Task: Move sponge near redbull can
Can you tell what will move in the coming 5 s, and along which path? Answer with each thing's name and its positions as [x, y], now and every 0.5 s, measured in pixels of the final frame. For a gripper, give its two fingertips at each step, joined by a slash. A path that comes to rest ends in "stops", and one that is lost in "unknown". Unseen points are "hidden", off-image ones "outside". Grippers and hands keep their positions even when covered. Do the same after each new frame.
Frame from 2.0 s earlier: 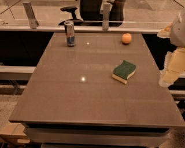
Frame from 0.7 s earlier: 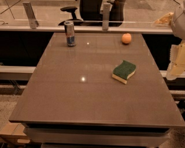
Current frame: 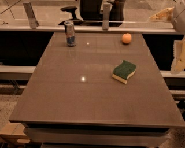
robot gripper: [148, 20]/[173, 72] [148, 17]/[174, 72] [140, 21]/[170, 73] [128, 28]/[164, 74] [121, 34]/[157, 73] [119, 39]/[153, 72] [116, 43]/[149, 74] [112, 47]/[145, 76] [107, 51]/[141, 78] [106, 53]/[142, 78] [108, 54]/[143, 78]

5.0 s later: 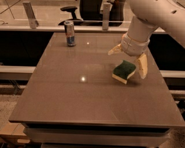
green and yellow sponge: [124, 72] [124, 72] [124, 72] [124, 72] [124, 72] [126, 72] [127, 73] [123, 66] [119, 58] [114, 53] [111, 49]
robot gripper: [108, 54]/[143, 78] [107, 56]/[142, 79] [106, 58]/[141, 80] [107, 62]/[139, 81] [113, 69]/[137, 81] [116, 70]/[135, 80] [117, 71]/[134, 79] [114, 64]/[129, 74] [110, 56]/[124, 66] [106, 50]/[118, 61] [103, 46]/[115, 58]

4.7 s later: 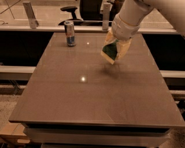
green and yellow sponge: [112, 51] [110, 48] [110, 48] [109, 47] [107, 45] [102, 44] [98, 43] [94, 42] [92, 43] [90, 46] [88, 46]
robot gripper: [104, 48]/[116, 60] [103, 45]/[115, 57] [102, 44]/[114, 56] [102, 43]/[113, 55] [100, 41]/[110, 53] [95, 41]/[105, 52] [91, 40]/[102, 50] [87, 39]/[99, 48] [85, 40]/[96, 49] [83, 43]/[94, 51] [81, 43]/[92, 52]

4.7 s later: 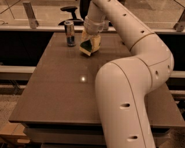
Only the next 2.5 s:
green and yellow sponge: [89, 46] [88, 46] [86, 46] [84, 46] [83, 45] [82, 45]
robot gripper: [82, 43]/[93, 52] [81, 43]/[91, 52] [79, 43]/[90, 52] [77, 43]/[88, 51] [76, 42]/[86, 50] [75, 42]/[85, 50]

